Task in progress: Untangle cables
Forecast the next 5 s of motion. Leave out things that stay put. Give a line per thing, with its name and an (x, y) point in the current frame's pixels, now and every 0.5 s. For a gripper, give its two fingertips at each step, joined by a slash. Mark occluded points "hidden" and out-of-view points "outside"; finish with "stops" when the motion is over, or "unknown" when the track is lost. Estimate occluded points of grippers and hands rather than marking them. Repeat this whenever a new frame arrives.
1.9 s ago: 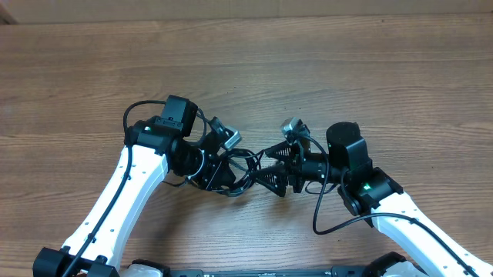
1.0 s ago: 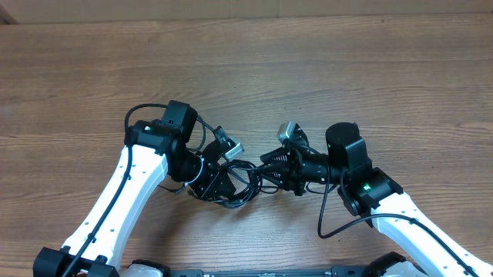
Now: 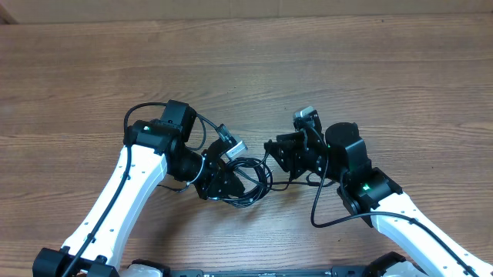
black cable bundle: (250, 182) (248, 173) (245, 164) (243, 166) (241, 169) (241, 169) (247, 161) (253, 153) (251, 155) (255, 165) (263, 176)
robot's left gripper: (243, 189)/(243, 190) (249, 182)/(249, 183) (232, 168)/(233, 169) (222, 154)/(224, 155) (221, 167)/(222, 168) (228, 178)/(229, 179) (237, 178)/(238, 179) (241, 164)/(242, 165) (243, 155)/(245, 156) (233, 162)/(234, 163) (252, 178)/(252, 180)
robot's right gripper: (267, 144)/(276, 138) (279, 155)/(290, 153) (297, 165)/(308, 168) (305, 168)/(324, 175) (296, 144)/(310, 147) (297, 137)/(298, 137) (283, 147)/(284, 147) (276, 169)/(277, 169) (267, 170)/(278, 169) (277, 164)/(291, 151) (270, 173)/(283, 150)

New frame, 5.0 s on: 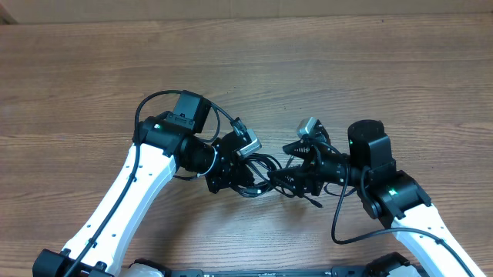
black cable bundle: (263, 176) (263, 160) (268, 143) (271, 136) (273, 134) (274, 134) (269, 134) (260, 137) (256, 143) (264, 148) (270, 151)
robot's left gripper: (252, 178)/(252, 180) (247, 159)/(256, 171) (218, 115)/(249, 129) (174, 136)/(209, 131) (236, 134)/(255, 123) (257, 135)/(261, 133) (258, 132)/(258, 131) (242, 132)/(242, 132) (238, 137)/(238, 137) (251, 144)/(251, 144) (257, 148)/(257, 148)
robot's right gripper: (270, 173)/(283, 150) (269, 164)/(269, 164) (277, 139)/(277, 139) (278, 133)/(278, 133) (278, 132)/(278, 132) (279, 133)/(279, 133) (278, 141)/(278, 141) (278, 154)/(291, 159) (271, 150)/(278, 148) (259, 142)/(266, 142) (258, 135)/(261, 135)

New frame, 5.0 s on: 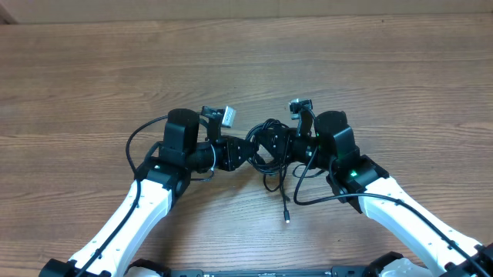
black cable bundle: (270, 152) (256, 153) (253, 150) (264, 156) (265, 158) (265, 154) (265, 152) (265, 153) (261, 150) stops
robot's left gripper: (257, 148)/(257, 148) (240, 144)/(241, 144) (237, 138)/(237, 138) (255, 145)/(255, 145) (255, 145)/(255, 145) (262, 143)/(262, 143) (262, 144)/(263, 144) (263, 145)/(263, 145) (255, 144)/(255, 144) (245, 145)/(252, 146) (259, 143)/(263, 145)
robot's right gripper: (259, 135)/(260, 135) (262, 136)/(262, 136) (262, 145)/(264, 144) (257, 140)/(262, 142) (266, 138)/(269, 141) (270, 138)/(273, 140) (266, 135)/(270, 140) (265, 135)/(267, 138) (264, 133)/(264, 133) stops

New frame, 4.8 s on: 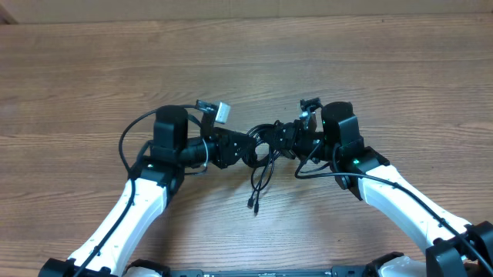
black cable bundle: (262, 152) (259, 150) (257, 147) (258, 149) (262, 152) (265, 153) (268, 152) (267, 154) (262, 153) (257, 152) (252, 151)
robot's left gripper: (249, 139)/(255, 142) (257, 145)/(258, 146) (238, 137)/(239, 137) (252, 142)/(253, 142) (255, 144)/(256, 144) (259, 145)/(259, 145) (266, 146)/(266, 147) (262, 141)/(262, 141) (260, 142)/(260, 143) (253, 157)/(253, 157) (235, 153)/(235, 153)
robot's right gripper: (263, 136)/(263, 136) (264, 137)/(265, 137) (263, 140)/(263, 140) (260, 138)/(262, 140) (262, 136)/(265, 138) (259, 138)/(262, 141) (261, 136)/(261, 137) (259, 140)/(259, 140) (259, 142)/(259, 142) (260, 147)/(260, 147) (257, 133)/(257, 133)

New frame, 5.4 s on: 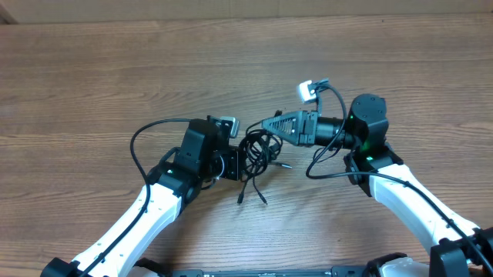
black cable bundle: (259, 152) (289, 153) (283, 146) (266, 146) (264, 137) (269, 131) (273, 132) (290, 131) (289, 144) stops
robot's left gripper: (245, 155)/(245, 155) (275, 151)/(275, 151) (267, 163)/(267, 163) (242, 150)/(242, 150) (257, 136)/(257, 136) (255, 136)/(256, 136) (250, 128)/(250, 129) (209, 126)/(211, 126) (236, 140)/(246, 137) (246, 138)/(254, 134) (255, 137)/(262, 134)
robot's right gripper: (265, 123)/(265, 123) (281, 105)/(281, 105) (287, 81)/(287, 81) (342, 92)/(344, 101) (299, 125)/(310, 136) (277, 136)/(292, 139) (300, 144)/(301, 144) (320, 126)/(320, 126) (309, 132)/(336, 144) (311, 136)/(338, 150) (311, 139)/(339, 154)

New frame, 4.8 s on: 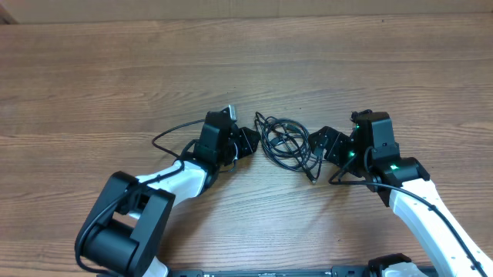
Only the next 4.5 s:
black cable bundle: (287, 145) (287, 145) (287, 145) (281, 147) (270, 149) (256, 141) (269, 143) (217, 141) (197, 143) (206, 132)
robot's left gripper: (254, 138)/(259, 136) (261, 141)/(263, 140) (260, 143)/(262, 142) (264, 136)/(264, 136) (243, 123)/(243, 123) (248, 117)/(248, 117) (256, 111)/(256, 112) (162, 89)/(162, 89) (180, 81)/(180, 81) (188, 72)/(188, 72)
robot's right gripper: (312, 139)/(339, 153) (312, 140)/(339, 155) (312, 142)/(340, 157) (311, 143)/(338, 158) (291, 135)/(317, 144) (255, 139)/(280, 140) (274, 139)/(302, 154) (371, 129)/(393, 157) (306, 132)/(329, 136) (243, 153)/(267, 134)

